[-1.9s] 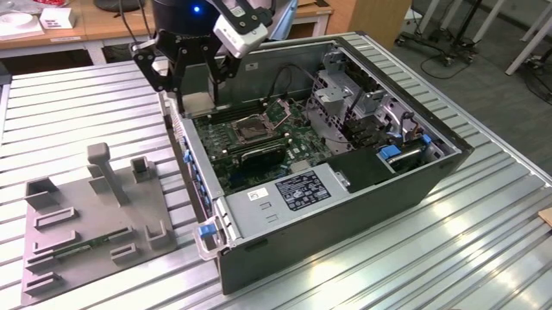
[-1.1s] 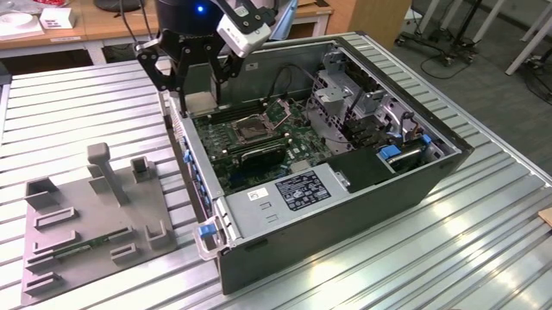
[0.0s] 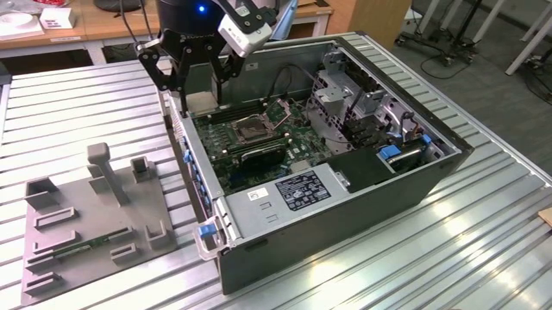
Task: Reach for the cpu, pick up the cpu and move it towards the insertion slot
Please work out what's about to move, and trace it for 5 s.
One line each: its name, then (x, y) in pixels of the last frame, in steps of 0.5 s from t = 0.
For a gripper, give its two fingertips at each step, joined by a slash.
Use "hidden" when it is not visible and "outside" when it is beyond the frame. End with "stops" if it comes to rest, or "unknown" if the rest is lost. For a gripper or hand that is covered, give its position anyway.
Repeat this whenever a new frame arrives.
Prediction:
silver square CPU: (201, 102) (203, 102) (206, 101) (213, 100) (220, 99) (229, 97) (238, 96) (246, 95) (254, 94) (263, 93) (269, 92)
gripper: (218, 113)/(190, 121) (218, 113)/(191, 121) (222, 113)/(195, 120) (227, 111)/(200, 119) (234, 110)/(207, 117) (242, 108)/(216, 115) (251, 106)/(226, 113) (261, 104)/(237, 110) (274, 101)/(250, 107) (279, 100)/(256, 106) (279, 100)/(256, 106)

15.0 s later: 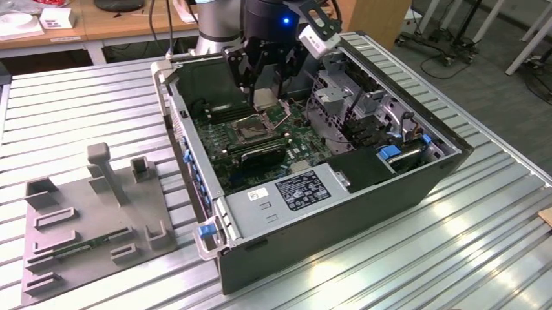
silver square CPU: (265, 98) (264, 99) (264, 99) (263, 99) (260, 97) (259, 96) (258, 95) (256, 94) (254, 92) stops
gripper: (274, 105)/(252, 111) (273, 105)/(251, 112) (273, 106)/(251, 112) (273, 106)/(251, 112) (270, 103)/(248, 109) (269, 102)/(247, 108) (268, 101)/(246, 107) (266, 100)/(245, 105) (264, 97)/(243, 103) (262, 95)/(241, 101) (261, 94)/(240, 99)

